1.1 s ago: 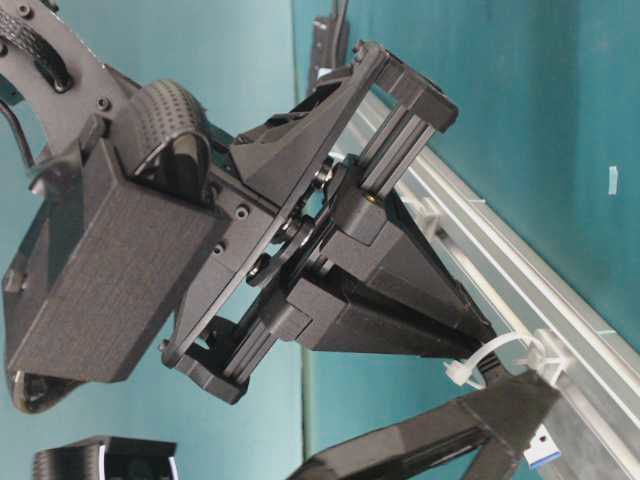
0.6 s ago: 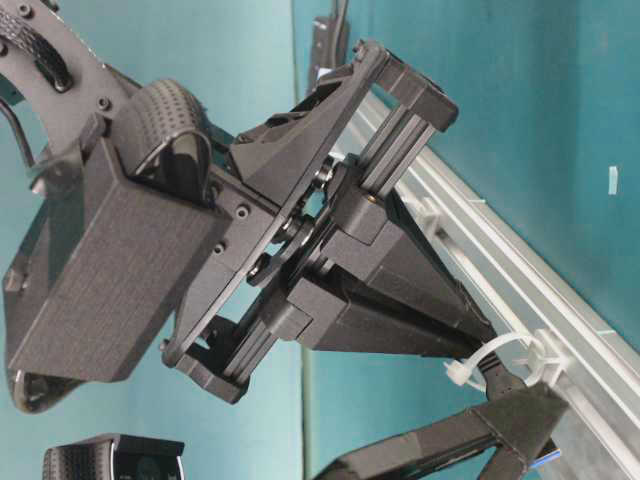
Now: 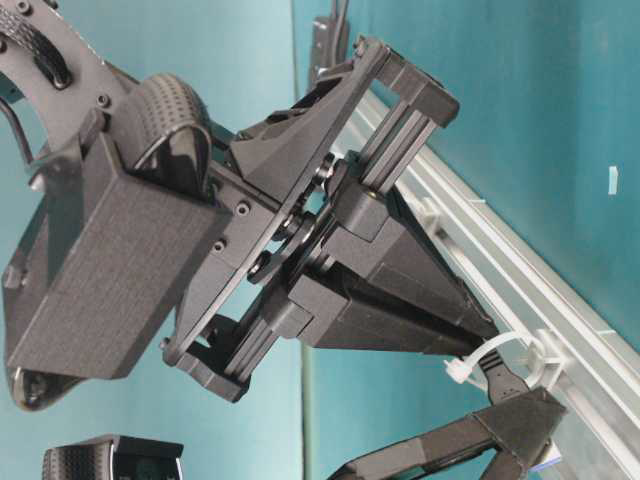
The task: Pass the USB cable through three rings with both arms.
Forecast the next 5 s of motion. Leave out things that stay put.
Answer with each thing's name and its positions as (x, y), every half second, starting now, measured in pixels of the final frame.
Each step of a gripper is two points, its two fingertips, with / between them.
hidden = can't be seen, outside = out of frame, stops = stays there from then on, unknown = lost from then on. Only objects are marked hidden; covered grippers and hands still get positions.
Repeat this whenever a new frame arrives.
black USB cable: (408, 260) (408, 258) (401, 259) (394, 260) (394, 251) (394, 240) (394, 237) (398, 237) (404, 238) stops
left gripper: (498, 333)/(483, 351) (496, 329)/(480, 347) (465, 313)/(429, 339) (435, 298)/(378, 332) (400, 256)/(338, 294) (370, 199)/(312, 239) (366, 158)/(310, 201) (358, 153)/(306, 190) (339, 162)/(294, 189) (177, 162)/(156, 173) (74, 100)/(60, 104)
right gripper: (565, 408)/(543, 389) (561, 405)/(538, 386) (561, 434)/(540, 422) (560, 462)/(541, 457) outside outside outside outside outside outside outside

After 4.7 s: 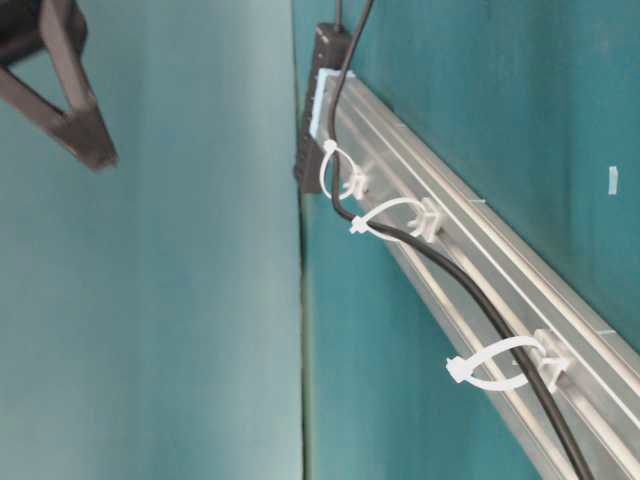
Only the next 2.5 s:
left gripper: (112, 161)/(100, 166) (55, 70)/(40, 73) outside outside outside outside

